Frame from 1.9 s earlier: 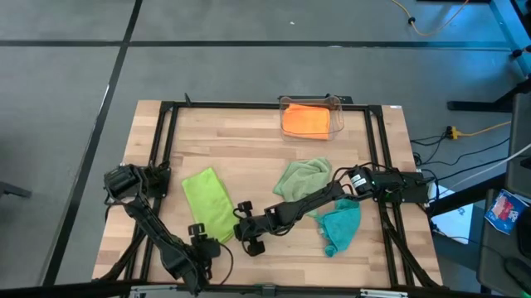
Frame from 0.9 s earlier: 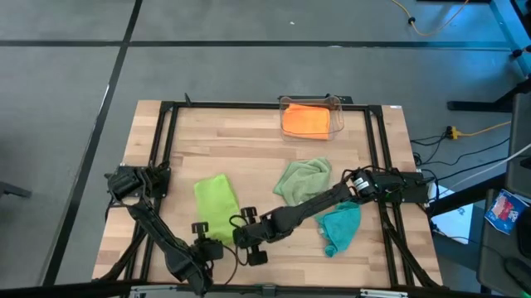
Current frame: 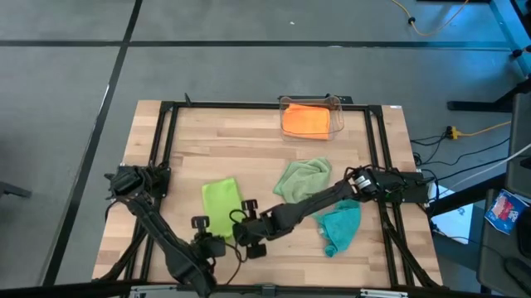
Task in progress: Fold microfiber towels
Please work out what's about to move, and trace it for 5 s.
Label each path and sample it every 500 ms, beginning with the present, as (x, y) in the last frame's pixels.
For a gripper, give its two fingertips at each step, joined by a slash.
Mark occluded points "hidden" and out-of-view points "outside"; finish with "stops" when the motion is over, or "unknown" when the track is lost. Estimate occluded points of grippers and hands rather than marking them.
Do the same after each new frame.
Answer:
lime green towel: (223, 209) (223, 203) stops
robot's left gripper: (213, 236)/(213, 236) (206, 212)/(206, 212) (204, 197)/(204, 197) (200, 190)/(200, 194) (196, 189)/(198, 195) (189, 199)/(193, 205) (186, 191)/(190, 196) (190, 181)/(195, 184) (190, 177)/(196, 180) stops
robot's right gripper: (240, 229)/(240, 228) (233, 200)/(233, 200) (231, 187)/(231, 185) (234, 189)/(233, 178) (254, 191)/(254, 181) (253, 184)/(254, 173) (242, 173)/(243, 165) (237, 180)/(238, 172) (234, 183)/(234, 174) stops

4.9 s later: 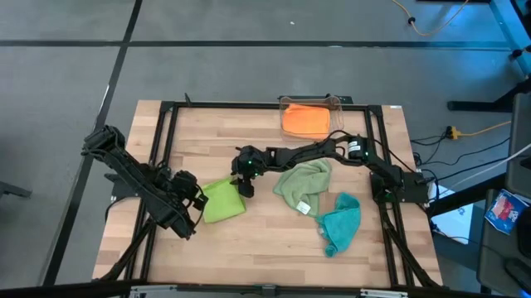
lime green towel: (221, 199) (221, 199) (222, 199) (222, 198) (222, 194) (222, 190) stops
robot's right gripper: (230, 184)/(231, 176) (229, 185)/(230, 178) (229, 181)/(229, 181) (225, 181)/(225, 181) (227, 174)/(227, 173) (235, 174)/(236, 171) (236, 173)/(238, 168) (238, 173)/(240, 168) (238, 166)/(241, 162) (268, 171)/(273, 160) (291, 154)/(296, 143)

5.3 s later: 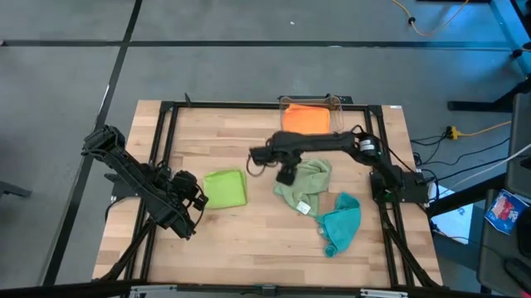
robot's right gripper: (295, 167)/(299, 155) (317, 169)/(320, 157) (273, 180)/(272, 168) (265, 176)/(266, 163) (259, 164)/(262, 151) (258, 162)/(263, 156) (239, 171)/(244, 165) (237, 177)/(243, 171) (235, 177)/(240, 170) stops

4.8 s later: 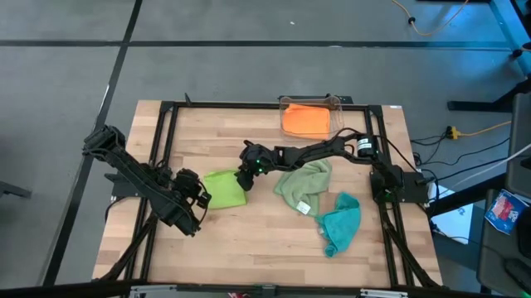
robot's right gripper: (234, 175)/(238, 169) (234, 177)/(237, 171) (234, 177)/(236, 172) (234, 176)/(236, 172) (235, 174)/(235, 174) (237, 172)/(237, 172) (242, 171)/(242, 171) (243, 170)/(246, 167) (245, 165)/(248, 159) (239, 175)/(240, 169) (238, 167)/(242, 159)

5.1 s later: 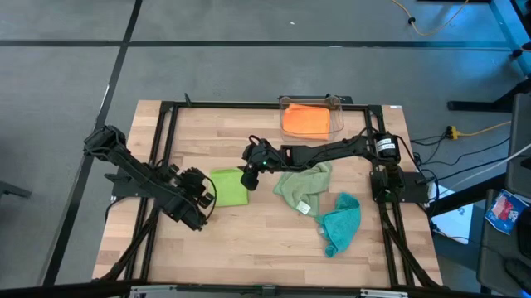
lime green towel: (227, 187) (227, 187) (227, 187) (227, 187) (227, 187) (228, 185) (229, 181) (230, 178) (230, 175) (230, 172) (228, 170)
robot's left gripper: (196, 173)/(202, 178) (187, 185)/(193, 192) (186, 177)/(191, 185) stops
robot's right gripper: (238, 167)/(242, 158) (236, 176)/(240, 164) (228, 202)/(228, 189) (223, 212)/(222, 200) (226, 209)/(225, 197) (226, 198)/(226, 186) (230, 197)/(228, 186) (243, 193)/(239, 183) (231, 190)/(228, 180) (236, 188)/(234, 178) (233, 183)/(231, 172)

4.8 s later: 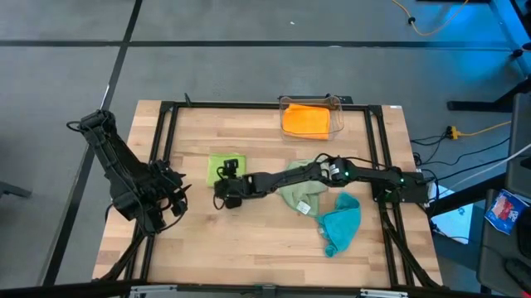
lime green towel: (227, 171) (229, 168) (229, 165) (228, 159) (231, 156) (256, 138) (294, 108) (328, 116) (329, 117) (328, 119) (320, 120)
robot's right gripper: (226, 187)/(225, 176) (234, 181)/(233, 170) (236, 176)/(235, 165) (234, 169)/(232, 160) (236, 161)/(236, 160) (258, 128)/(258, 127) (297, 93)/(297, 93) (336, 97)/(337, 96) (330, 103)/(330, 102) (331, 107)/(331, 107) (312, 115)/(313, 115)

